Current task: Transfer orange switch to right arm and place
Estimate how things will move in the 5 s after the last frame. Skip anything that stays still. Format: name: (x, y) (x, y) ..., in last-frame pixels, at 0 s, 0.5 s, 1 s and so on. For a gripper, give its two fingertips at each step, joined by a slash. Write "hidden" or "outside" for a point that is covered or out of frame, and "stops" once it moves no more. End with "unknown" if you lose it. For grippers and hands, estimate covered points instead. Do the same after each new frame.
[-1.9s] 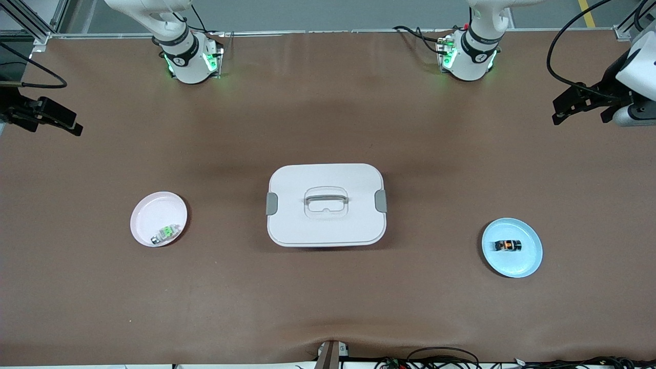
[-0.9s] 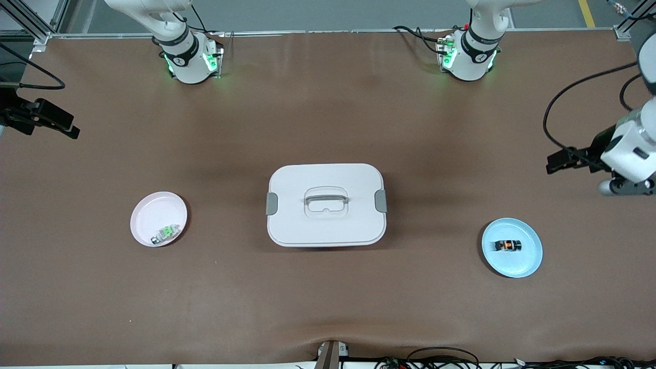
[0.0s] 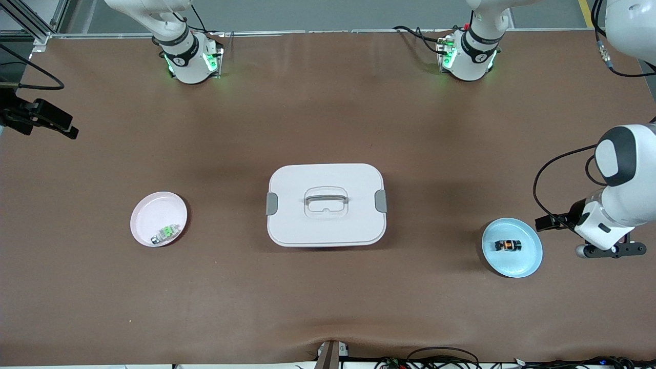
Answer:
orange and black switch: (507, 245) (507, 245) (507, 245) (507, 245) (507, 245) (508, 243) (508, 237) (507, 227) (485, 193) (437, 164) (384, 148)
robot's left gripper: (539, 228)/(573, 226) (523, 243)/(553, 241) (506, 248)/(535, 247) (498, 245)/(525, 244) (497, 244)/(524, 243) (496, 246)/(521, 245) (498, 248)/(518, 248) (501, 230)/(524, 230) (488, 195)/(511, 194) (434, 165)/(456, 159) (378, 147)/(398, 134)
robot's right gripper: (33, 131)/(75, 135) (33, 132)/(75, 135) (33, 133)/(75, 136) (35, 134)/(77, 137) (36, 134)/(79, 137) (38, 135)/(81, 137) (41, 135)/(84, 137) (41, 134)/(83, 137) (39, 134)/(82, 137) (46, 138)/(88, 140) (63, 151)/(103, 153)

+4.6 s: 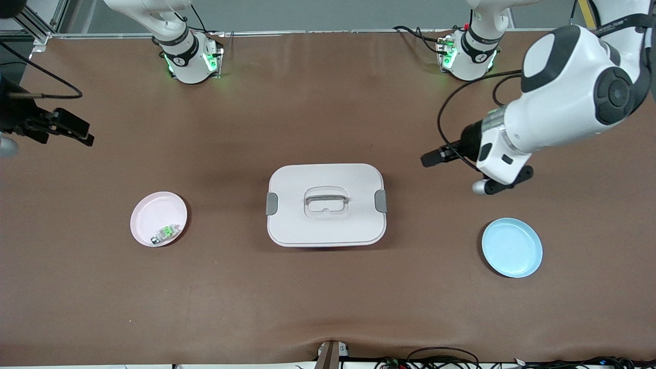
orange and black switch: (429, 160) (376, 146) (351, 147) (327, 149) (315, 152) (316, 156) stops
robot's left gripper: (425, 162)/(447, 154) (370, 147)/(390, 133) (327, 155)/(342, 135) (309, 153)/(323, 132) (310, 155)/(323, 134) (311, 163)/(323, 141) stops
robot's right gripper: (49, 140)/(91, 142) (62, 150)/(103, 152) (106, 133)/(139, 137) (150, 116)/(172, 123) (209, 114)/(226, 116) (263, 123)/(283, 121) (288, 137)/(311, 133) (298, 148)/(322, 145) (302, 157)/(326, 155) (305, 159)/(325, 158) (315, 160)/(325, 159)

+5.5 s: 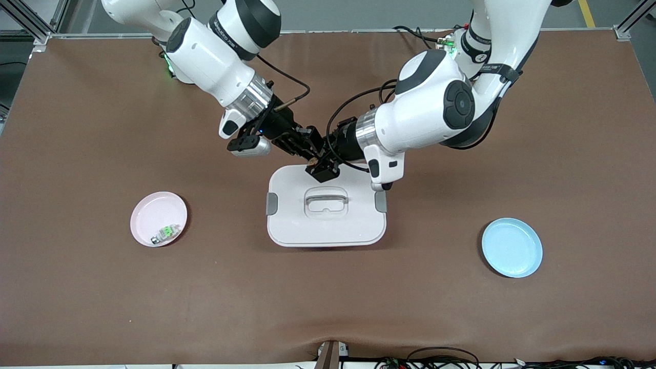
orange and black switch: (315, 158) (305, 164) (264, 176) (207, 188) (165, 194) (154, 199) (155, 205) (155, 211) stops
robot's left gripper: (309, 170)/(323, 142) (320, 177)/(336, 148) (371, 200)/(388, 171) (454, 202)/(476, 176) (508, 204)/(537, 181) (554, 188)/(590, 169) (566, 163)/(608, 154) (566, 136)/(610, 129) (549, 118)/(593, 114) (552, 111)/(597, 110) (555, 102)/(601, 100)
robot's right gripper: (317, 162)/(327, 162) (304, 166)/(317, 163) (256, 179)/(269, 171) (202, 191)/(211, 180) (153, 200)/(158, 187) (150, 206)/(155, 195) (148, 211)/(153, 200) (151, 217)/(156, 207) (157, 217)/(161, 207) (152, 223)/(159, 206) (144, 225)/(155, 200)

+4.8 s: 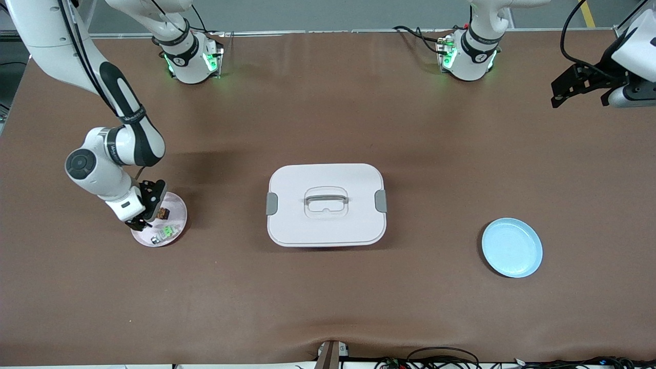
robot's right gripper: (148, 225)/(158, 201) (144, 220)/(159, 194) (129, 220)/(153, 196) (98, 225)/(132, 211) (73, 221)/(111, 221) (49, 206)/(88, 209) (40, 176)/(81, 178) (36, 161)/(76, 164) (27, 150)/(69, 154) (32, 144)/(73, 148) (40, 141)/(79, 143)

